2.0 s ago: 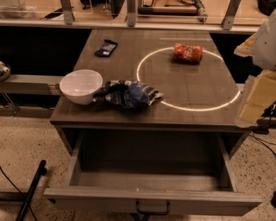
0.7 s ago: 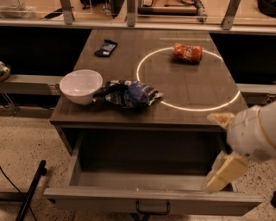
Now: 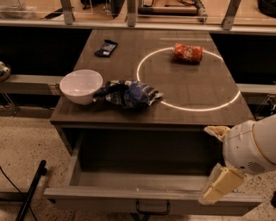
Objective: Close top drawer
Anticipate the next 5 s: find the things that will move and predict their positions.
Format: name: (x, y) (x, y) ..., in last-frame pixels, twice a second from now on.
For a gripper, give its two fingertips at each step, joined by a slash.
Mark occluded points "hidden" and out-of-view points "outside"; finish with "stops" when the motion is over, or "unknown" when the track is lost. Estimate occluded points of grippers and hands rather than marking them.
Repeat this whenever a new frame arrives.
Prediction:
robot gripper: (205, 129)/(201, 202) (199, 141)/(198, 213) (193, 151)/(195, 219) (199, 156)/(202, 219) (204, 159)/(210, 219) (198, 157)/(201, 219) (191, 154)/(193, 219) (189, 152)/(191, 217) (186, 146)/(188, 210) (183, 140)/(185, 202) (184, 141)/(185, 203)

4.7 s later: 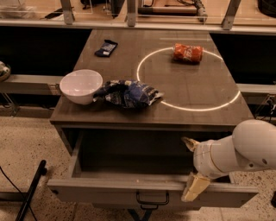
gray top drawer: (153, 169) (153, 169) (153, 168) (153, 166) (152, 162) (152, 159) stops
robot gripper: (182, 138)/(184, 200) (185, 143)/(186, 205) (184, 151)/(185, 202) (185, 156)/(187, 198) (196, 150)/(198, 203) (206, 144)/(210, 208) (208, 159)/(209, 200) (206, 177)/(205, 187) (205, 181)/(205, 185) (203, 184)/(203, 188) (197, 185)/(197, 189)

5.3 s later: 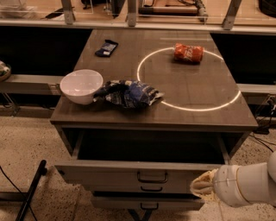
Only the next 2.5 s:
gray top drawer: (152, 158) (152, 156) (152, 152) (152, 150) (151, 148) (151, 146)
robot gripper: (191, 185)/(191, 189) (187, 180)/(187, 184) (187, 174)/(187, 178) (187, 170)/(187, 174) (186, 166)/(187, 169) (186, 163)/(187, 167)

